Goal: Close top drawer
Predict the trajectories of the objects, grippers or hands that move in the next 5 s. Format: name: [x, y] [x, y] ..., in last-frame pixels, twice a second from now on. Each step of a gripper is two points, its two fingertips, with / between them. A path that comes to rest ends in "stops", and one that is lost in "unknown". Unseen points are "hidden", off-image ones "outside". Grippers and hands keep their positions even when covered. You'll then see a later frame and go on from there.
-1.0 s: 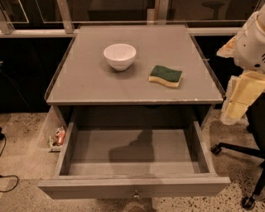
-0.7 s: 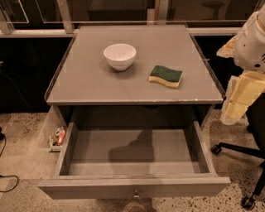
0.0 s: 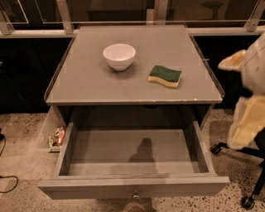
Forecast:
grey wooden drawer: [135, 153] [135, 153] [135, 153] [135, 153] [135, 153] [135, 153] [135, 151] [135, 151] [135, 150] [134, 140] [134, 133]
robot gripper with yellow fingers: [219, 67]/[234, 147] [213, 109]/[225, 186] [204, 152]/[210, 210] [197, 183]/[200, 210] [188, 196]/[190, 202] [182, 191]/[184, 196] [180, 189]/[182, 193] [180, 189]/[182, 193] [181, 185]/[182, 206] [182, 169]/[185, 203] [182, 161]/[183, 178]

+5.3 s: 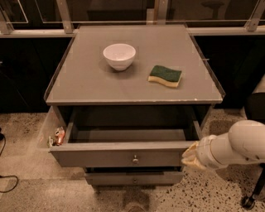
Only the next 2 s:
grey wooden drawer: [134, 129] [134, 124] [134, 117] stops
robot gripper with yellow fingers: [182, 156]/[182, 161] [182, 149]/[182, 152] [182, 140]/[182, 144] [183, 139]/[182, 148] [183, 135]/[180, 155]

